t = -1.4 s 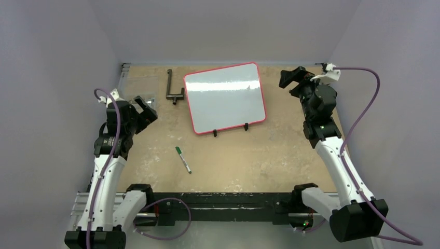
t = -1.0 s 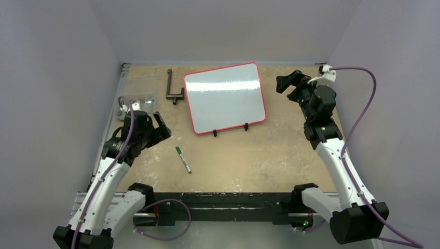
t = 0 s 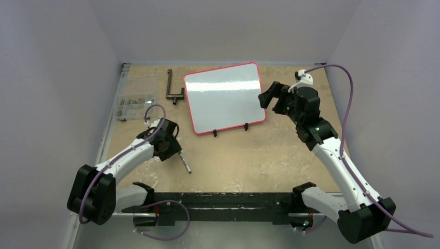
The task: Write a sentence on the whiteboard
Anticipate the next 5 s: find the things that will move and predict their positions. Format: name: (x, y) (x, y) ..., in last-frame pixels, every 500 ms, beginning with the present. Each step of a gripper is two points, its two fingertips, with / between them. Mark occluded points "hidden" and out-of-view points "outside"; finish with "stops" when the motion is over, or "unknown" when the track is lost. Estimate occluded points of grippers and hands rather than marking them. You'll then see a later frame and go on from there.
white marker pen: (184, 161) (184, 157) (184, 152) (185, 142) (192, 119) (201, 94) (197, 85) (193, 82) (193, 83) stops
green marker cap: (179, 150) (178, 146) (177, 141) (176, 130) (181, 108) (188, 84) (183, 77) (179, 76) (179, 78) (179, 80) (179, 81)
robot's left gripper: (169, 156)/(178, 151) (175, 151)/(178, 149) (176, 147)/(177, 147) (173, 133)/(174, 132) (177, 111)/(178, 110) (188, 88)/(188, 87) (183, 77)/(183, 76) (179, 77)/(178, 76) (178, 79)/(178, 77) (179, 80)/(179, 79) (179, 82)/(179, 81)
robot's right gripper: (260, 95)/(279, 99) (259, 96)/(278, 99) (255, 100)/(274, 102) (242, 105)/(256, 101) (238, 99)/(246, 94) (226, 93)/(232, 87) (204, 90)/(212, 83) (194, 84)/(201, 79) (186, 83)/(192, 79) stops

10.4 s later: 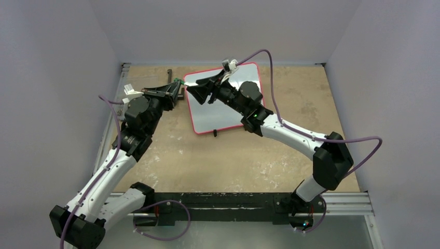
white marker pen: (194, 87) (196, 87) (199, 89) (203, 91) (204, 91) (202, 91) (199, 90) (197, 85) (197, 81) stops
green marker cap: (179, 81) (182, 81) (186, 82) (190, 83) (190, 85) (188, 85) (186, 83) (183, 79) (182, 76) hidden hidden
robot's left gripper: (179, 82)/(178, 81) (182, 82)/(182, 81) (183, 83)/(183, 81) (180, 90)/(179, 80) (191, 86)/(190, 79) (190, 79)/(190, 78) (188, 78)/(187, 77) (184, 73)/(184, 72) stops
robot's right gripper: (187, 87)/(196, 81) (190, 85)/(196, 80) (192, 87)/(198, 83) (195, 89)/(199, 85) (195, 92)/(197, 87) (193, 92)/(195, 87) (197, 88)/(202, 80) (199, 85)/(200, 81) (196, 83)/(197, 81) (195, 79)/(196, 77) (193, 78)/(194, 77)

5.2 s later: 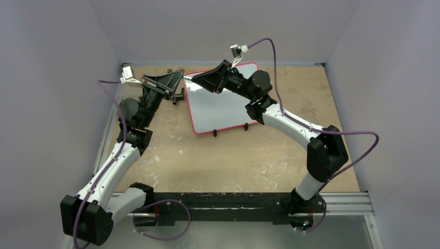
white marker pen: (196, 81) (196, 79) (196, 79) (197, 81) (200, 86) (204, 95) (216, 94) (224, 98) (230, 106) (233, 107) (234, 108)
green marker cap: hidden hidden hidden hidden hidden hidden (164, 81) (157, 95) hidden (175, 139) (180, 133)
robot's left gripper: (181, 71)/(181, 70) (181, 70)/(181, 69) (181, 69)/(181, 68) (182, 71)/(182, 70) (187, 81)/(187, 80) (189, 87)/(189, 86) (168, 80)/(168, 79) (156, 102)/(157, 101) (163, 139)/(164, 138) (159, 148)/(170, 138) (163, 124)/(176, 117)
robot's right gripper: (192, 78)/(193, 77) (189, 77)/(190, 75) (189, 78)/(189, 77) (190, 79)/(190, 79) (198, 90)/(198, 89) (201, 94)/(201, 93) (221, 94)/(221, 93) (225, 101)/(226, 100) (230, 108)/(231, 107) (232, 109)/(233, 108) (233, 109)/(234, 108)

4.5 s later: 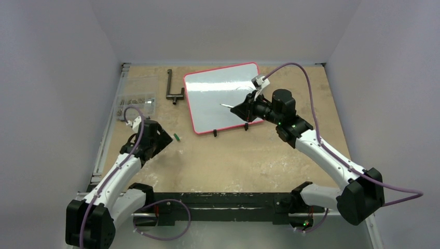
white marker pen: (233, 107) (234, 108) (234, 108) (230, 104) (221, 94) (215, 90) (210, 89) (206, 89) (206, 84) (203, 87) (201, 91)
green marker cap: (177, 138) (181, 133) (185, 129) stops
robot's left gripper: (158, 148)/(170, 139) (164, 120)/(177, 113) (171, 82)/(179, 78) (179, 84)/(184, 82) (183, 86)/(186, 85) (186, 85)/(187, 84) stops
robot's right gripper: (232, 109)/(233, 108) (233, 109)/(234, 108) (233, 109)/(234, 108) (229, 106)/(230, 105) (219, 94)/(220, 93) (212, 89)/(213, 88) (205, 91)/(206, 90) (204, 87)/(205, 86) (202, 83)/(203, 82) (201, 84)/(202, 84) (197, 88)/(198, 87)

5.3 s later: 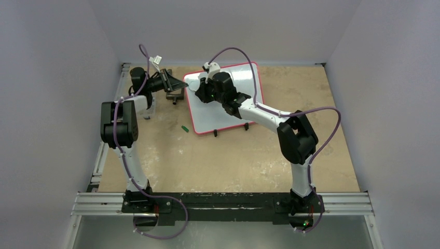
white marker pen: (200, 93) (203, 95) (204, 93) (204, 92) (203, 93) (204, 93) (206, 96) (209, 94) (214, 92) (221, 95) (231, 100)
robot's left gripper: (186, 84)/(187, 84) (186, 84)/(187, 84) (186, 83)/(187, 83) (187, 83)/(187, 83) (187, 83)/(187, 83) (187, 84)/(187, 84) (187, 84)/(187, 84) (187, 84)/(187, 84) (183, 86)/(185, 84) (177, 70)/(182, 68) (184, 59)/(190, 59)
robot's right gripper: (197, 93)/(199, 92) (201, 95)/(203, 95) (202, 92)/(204, 92) (201, 91)/(203, 91) (201, 91)/(202, 91) (202, 93)/(203, 92) (203, 93)/(204, 93) (206, 98)/(208, 98) (211, 90)/(213, 90) (217, 94)/(219, 93) (229, 99)/(230, 98)

